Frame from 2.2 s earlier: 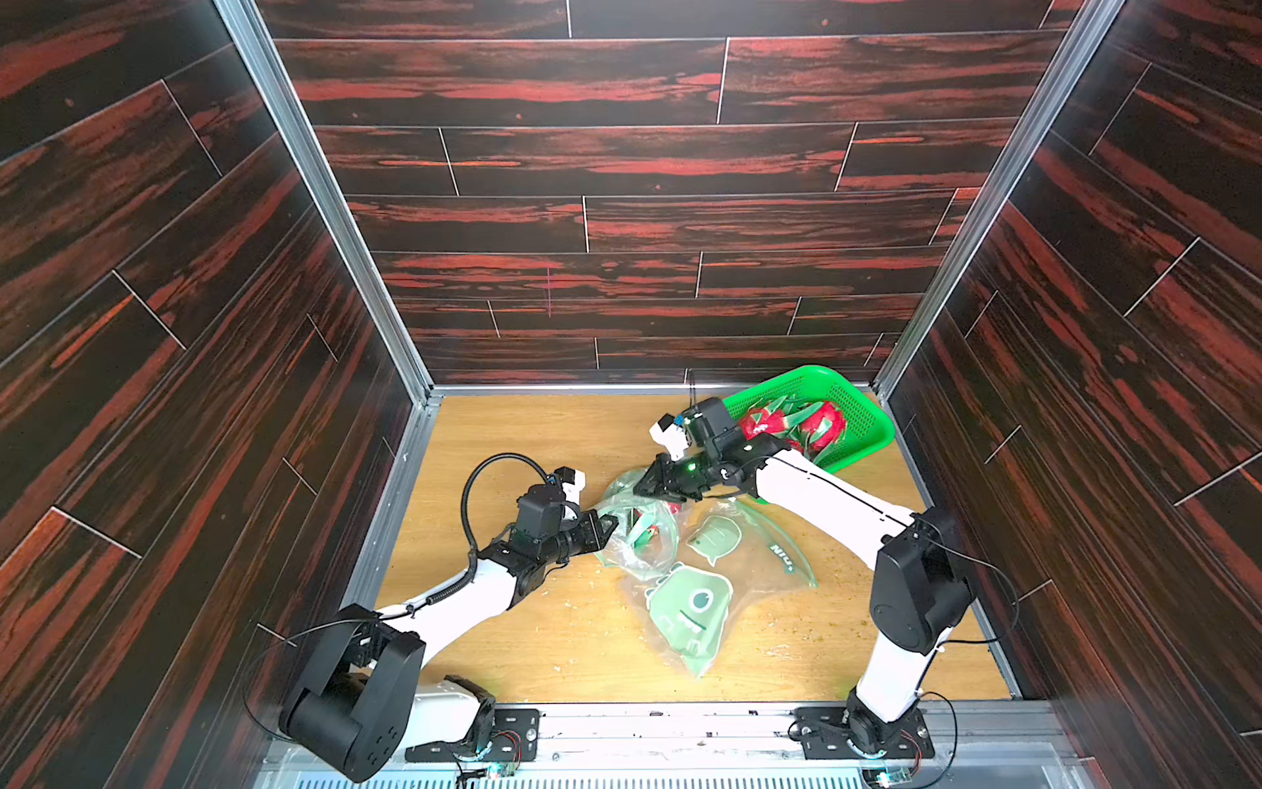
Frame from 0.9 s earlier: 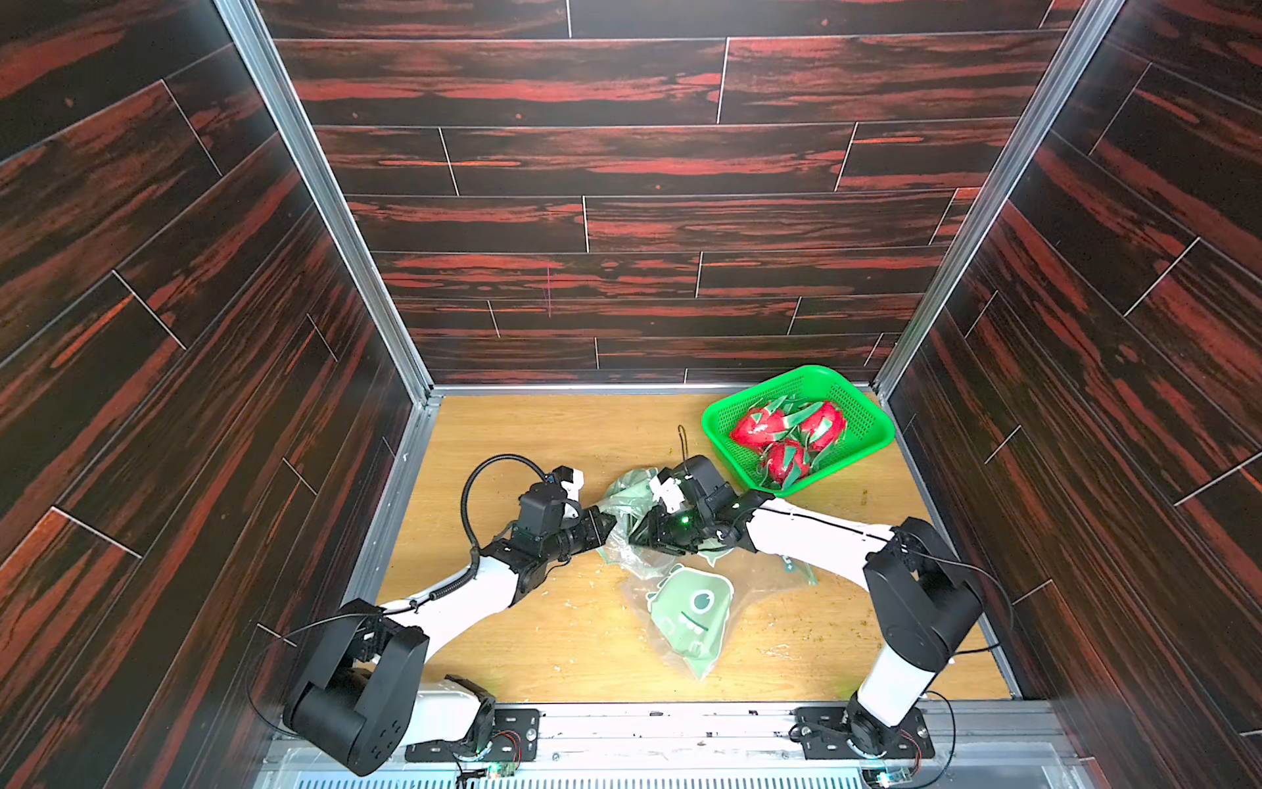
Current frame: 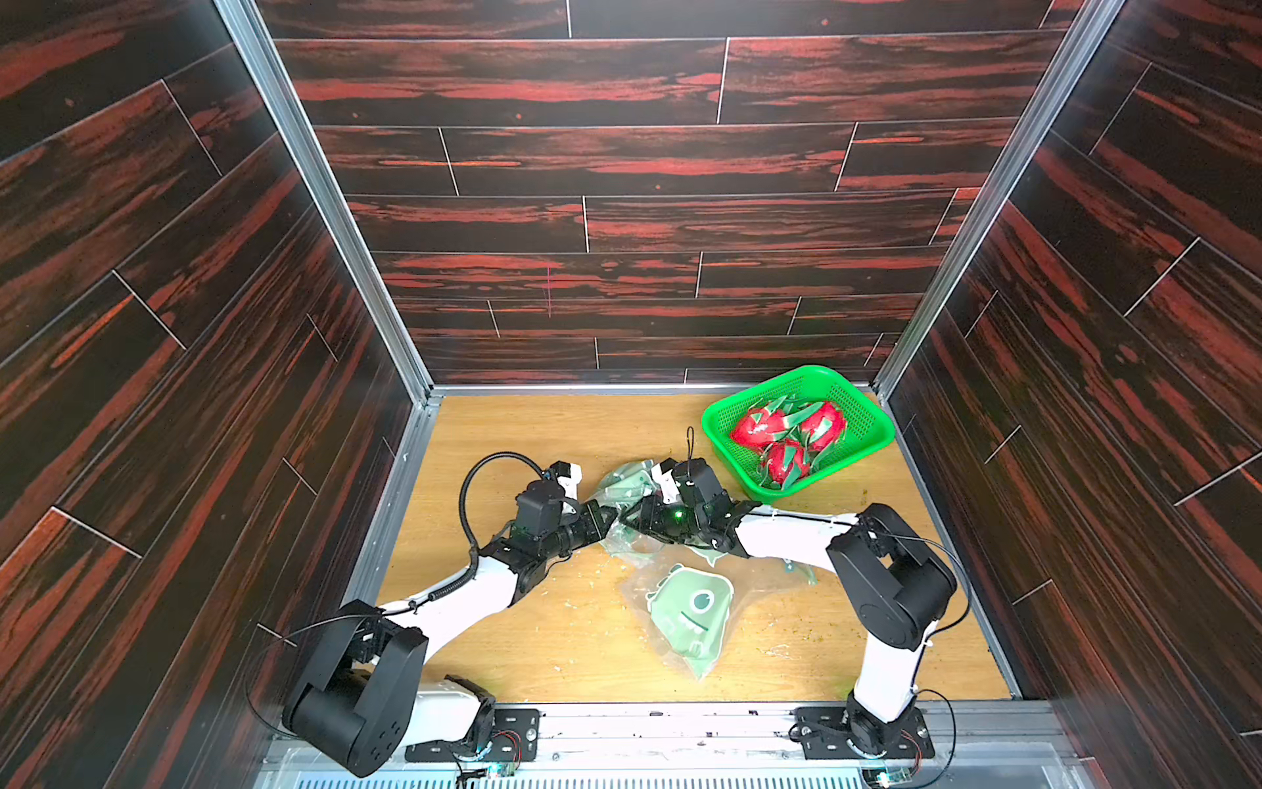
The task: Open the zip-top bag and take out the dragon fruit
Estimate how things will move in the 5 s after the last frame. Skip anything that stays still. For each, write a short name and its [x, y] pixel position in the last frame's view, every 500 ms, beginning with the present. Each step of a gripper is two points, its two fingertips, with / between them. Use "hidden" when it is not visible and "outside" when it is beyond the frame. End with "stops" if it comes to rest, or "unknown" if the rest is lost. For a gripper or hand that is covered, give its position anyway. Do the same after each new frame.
crumpled clear zip-top bag: [635, 511] [629, 501] [627, 496] [625, 492] [621, 492] [616, 494] [609, 500] [595, 515] [581, 530] [594, 521] [615, 499]
red dragon fruit: [647, 507] [643, 493] [641, 487] [638, 482] [630, 489] [622, 498] [613, 508] [599, 523] [584, 538] [595, 530] [619, 523]
robot's left gripper: [615, 513]/[617, 513] [620, 510]/[622, 509] [621, 508]/[622, 507] [627, 505]/[628, 504] [622, 506]/[622, 506] [605, 505]/[606, 504] [579, 507]/[581, 506] [558, 508]/[574, 505] [575, 497]/[588, 498] [553, 501]/[591, 497] [591, 518]/[626, 519]
robot's right gripper: [621, 519]/[635, 525] [615, 505]/[625, 513] [617, 498]/[623, 503] [613, 489]/[617, 493] [620, 488]/[620, 488] [628, 478]/[628, 478] [626, 478]/[639, 482] [612, 482]/[631, 484] [602, 477]/[604, 477] [605, 455]/[605, 455] [613, 423]/[613, 423]

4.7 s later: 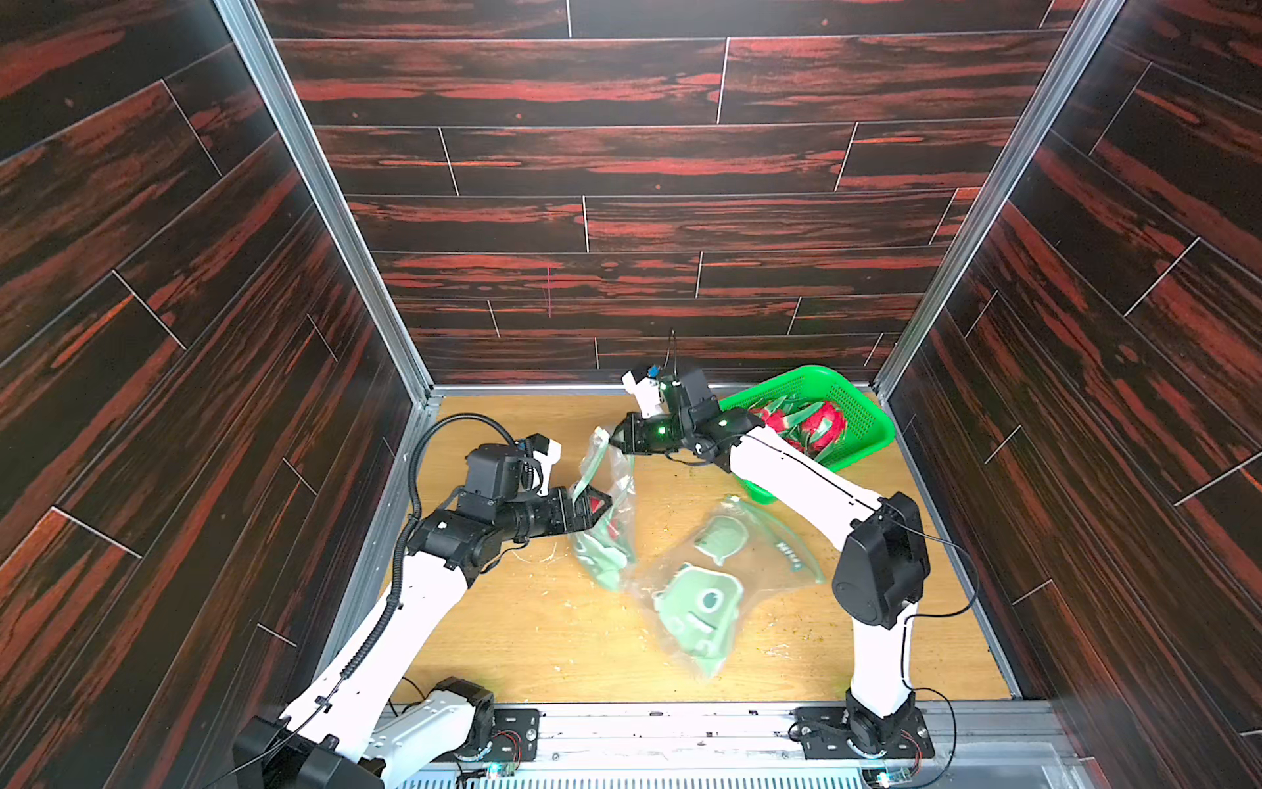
crumpled clear zip-top bag: [605, 513] [621, 489] [631, 501] [641, 513] [639, 514] [636, 517] stops
red dragon fruit: [603, 523] [629, 523] stops
robot's left gripper: [572, 510]/[611, 503] [596, 519]/[631, 519] [577, 481]/[602, 472] [616, 497]/[619, 496] [621, 496]/[623, 495] [622, 495]/[624, 494] [622, 498]/[624, 497] [620, 497]/[622, 497] stops
robot's right gripper: [608, 438]/[608, 438] [616, 421]/[616, 421] [621, 431]/[624, 431] [627, 437]/[636, 437] [640, 501]/[642, 501] [650, 503]/[656, 503] [636, 519]/[651, 522] [639, 518]/[643, 519] [620, 517]/[627, 517] [617, 523]/[632, 521] [619, 521]/[641, 518]

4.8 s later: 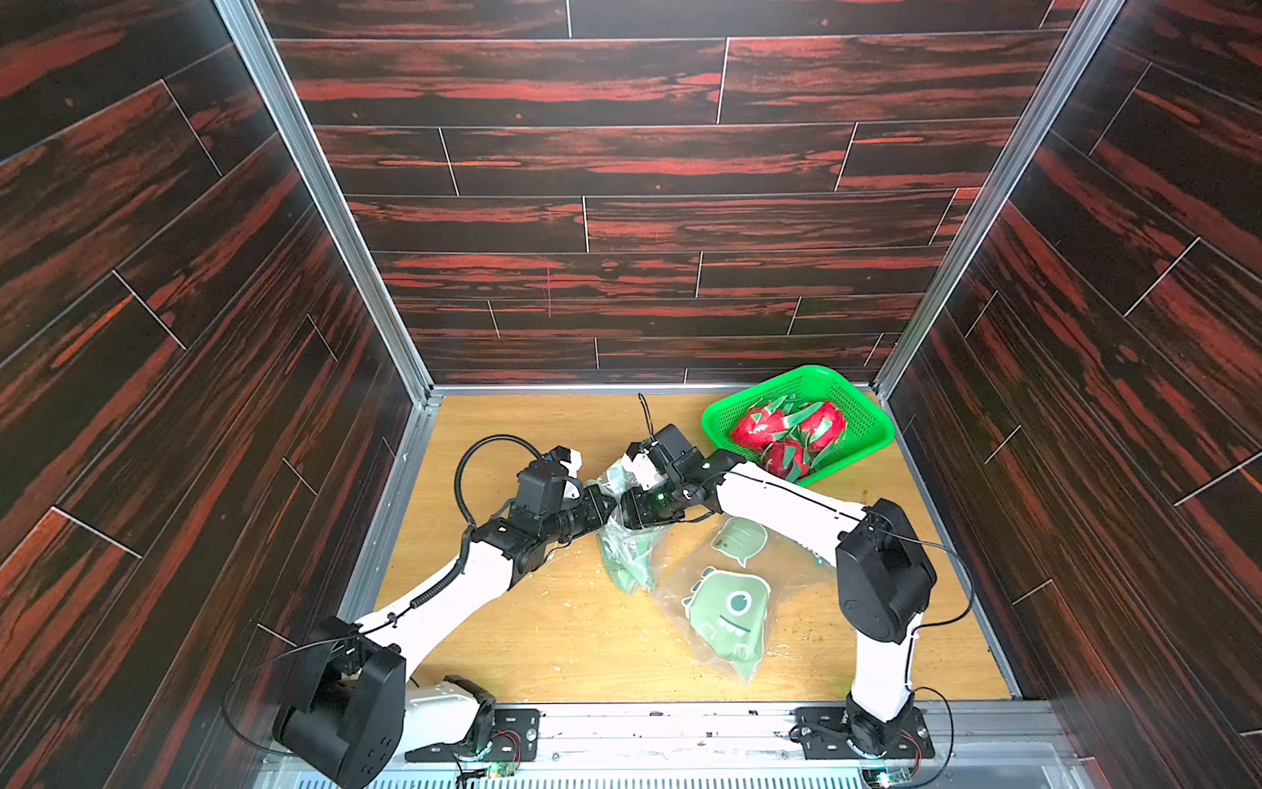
crumpled clear zip-top bag: [631, 523] [631, 522] [631, 521] [634, 519] [635, 515] [638, 514] [647, 512] [653, 502] [657, 515] stops
red dragon fruit: [631, 527] [632, 524] [633, 521] [634, 517] [637, 510] [639, 507] [645, 500] [651, 494] [663, 506] [669, 507] [674, 507]
robot's left gripper: [614, 503]/[615, 502] [613, 502]/[614, 501] [613, 502]/[614, 501] [613, 501]/[614, 501] [614, 499]/[615, 499] [613, 499]/[614, 498] [608, 506]/[609, 505] [610, 506]/[612, 505] [600, 516]/[608, 512] [600, 489]/[620, 485] [642, 490]/[655, 490]
robot's right gripper: [618, 523]/[636, 521] [625, 519]/[649, 517] [627, 510]/[644, 509] [631, 505]/[646, 504] [638, 497]/[650, 496] [642, 497]/[647, 496] [653, 496]/[658, 496] [652, 479]/[656, 479] [649, 447]/[649, 447] [677, 479]/[699, 476] [697, 488]/[699, 488]

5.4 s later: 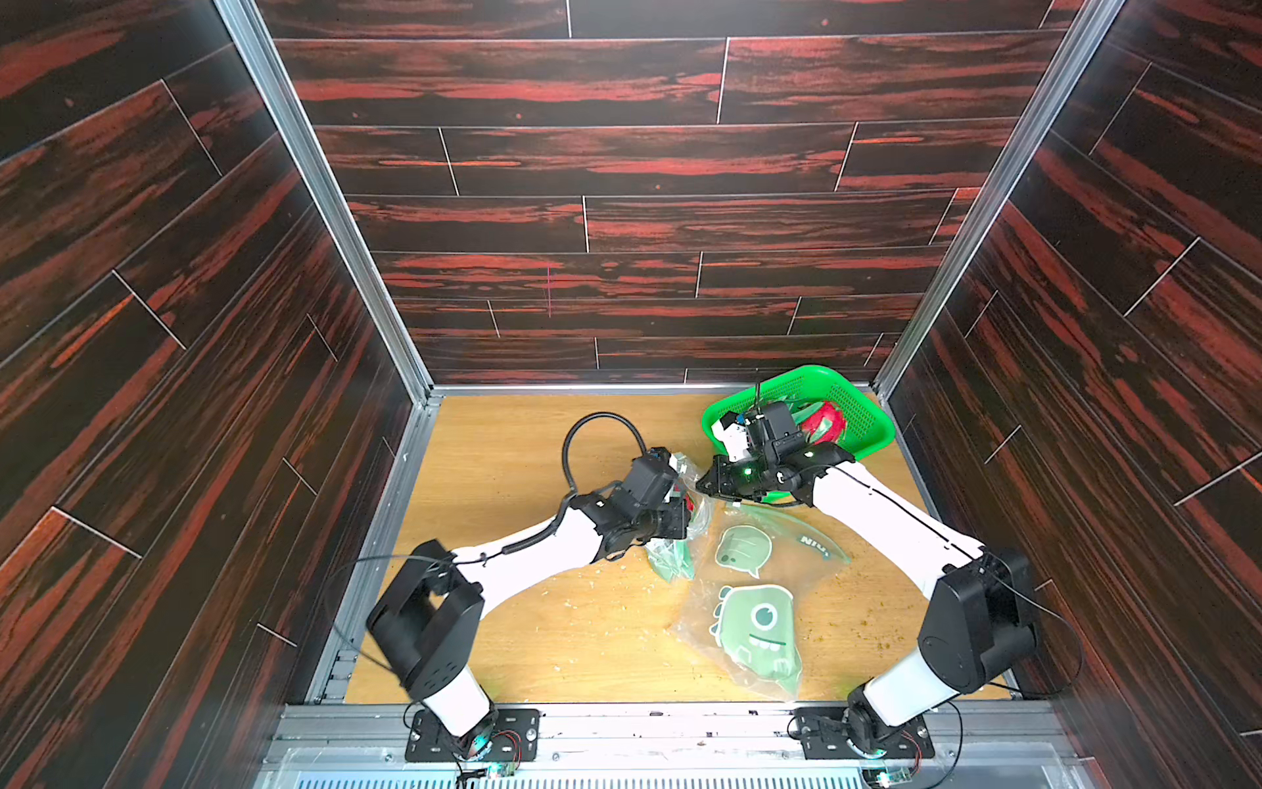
crumpled clear zip-top bag: [670, 515] [672, 519] [673, 525] [674, 529] [659, 514] [632, 476] [619, 451] [627, 445] [635, 438] [645, 440] [632, 443]
red dragon fruit: [676, 507] [674, 509] [670, 511] [662, 511] [645, 495] [620, 461] [609, 439] [618, 436] [627, 433] [637, 436] [620, 434]
robot's left gripper: [677, 515]/[688, 516] [679, 516]/[697, 516] [673, 536]/[694, 536] [680, 550]/[697, 550] [677, 544]/[678, 544] [643, 463]/[644, 463] [640, 439]/[640, 438] [659, 430]/[660, 429] [653, 427]/[653, 426] [642, 426]/[642, 425] [628, 425]/[629, 424]
robot's right gripper: [697, 487]/[697, 487] [699, 490]/[699, 490] [696, 500]/[696, 501] [692, 496]/[694, 498] [698, 481]/[709, 489] [688, 470]/[698, 477] [667, 495]/[676, 481] [659, 471]/[662, 467] [672, 465]/[672, 465] [681, 468]/[681, 468] [678, 453]/[678, 453]

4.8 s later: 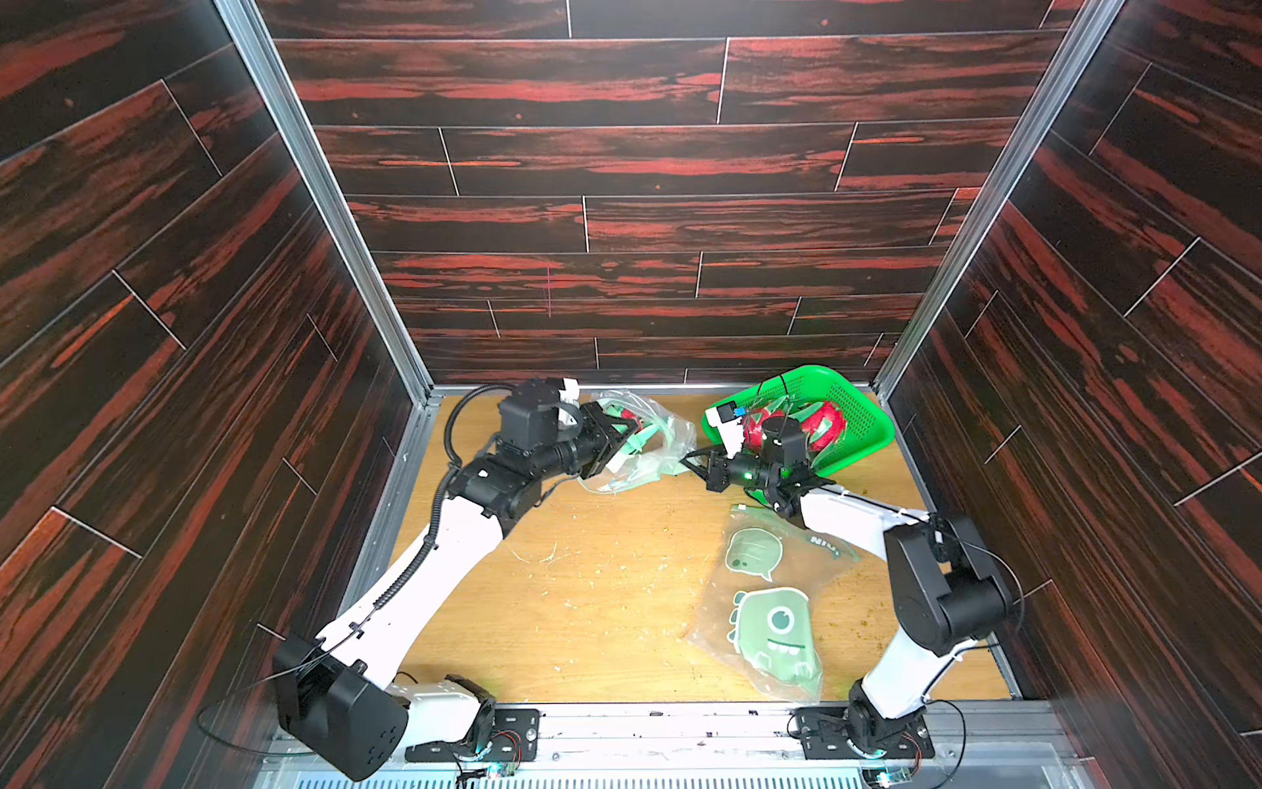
crumpled clear zip-top bag: [639, 440] [621, 448] [627, 442] [629, 412] [637, 435] [656, 451] [649, 481] [652, 495] [666, 489] stops
red dragon fruit: [623, 432] [615, 436] [615, 448] [615, 421] [623, 461] [652, 494] [691, 437] [714, 369] [735, 359] [769, 400] [783, 416]
robot's left gripper: [632, 424]/[633, 423] [613, 437]/[614, 436] [595, 429]/[595, 428] [595, 389]/[595, 388] [609, 442]/[609, 441] [642, 504]/[642, 503] [670, 427]/[670, 426] [704, 349]/[704, 348] [732, 379]/[733, 378] [754, 427]/[755, 427] [735, 386]/[771, 382]
robot's right gripper: [682, 458]/[682, 458] [680, 450]/[680, 450] [680, 447]/[680, 447] [671, 419]/[671, 419] [678, 424]/[678, 424] [688, 396]/[688, 396] [678, 425]/[681, 426] [719, 420]/[734, 425] [810, 403]/[829, 412] [813, 407]/[832, 417] [818, 416]/[840, 427]

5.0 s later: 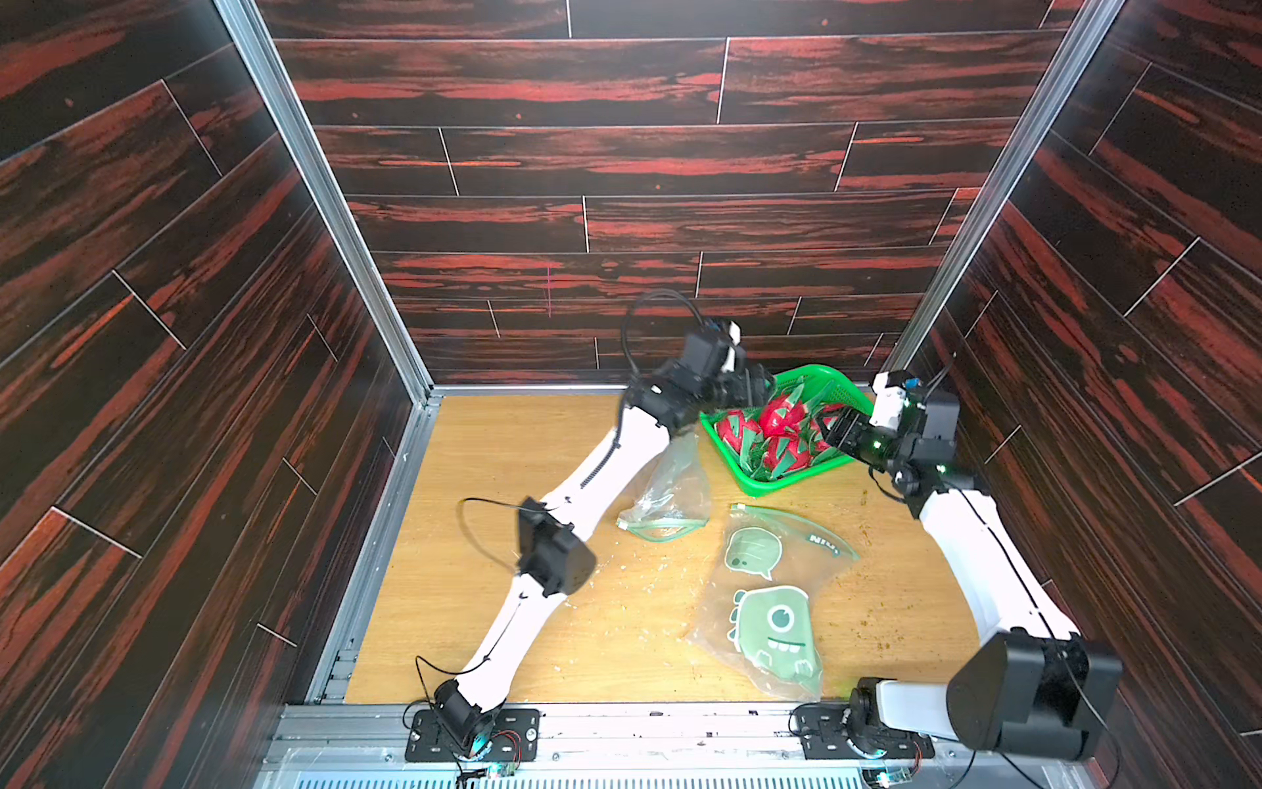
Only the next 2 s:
robot's left gripper: [735, 386]/[771, 382] [515, 408]/[571, 406] [414, 527]/[465, 507] [429, 518]/[476, 500] [446, 518]/[491, 502]
robot's right gripper: [818, 416]/[840, 427] [822, 458]/[858, 471] [826, 476]/[869, 487] [827, 483]/[871, 490] [816, 487]/[859, 491]

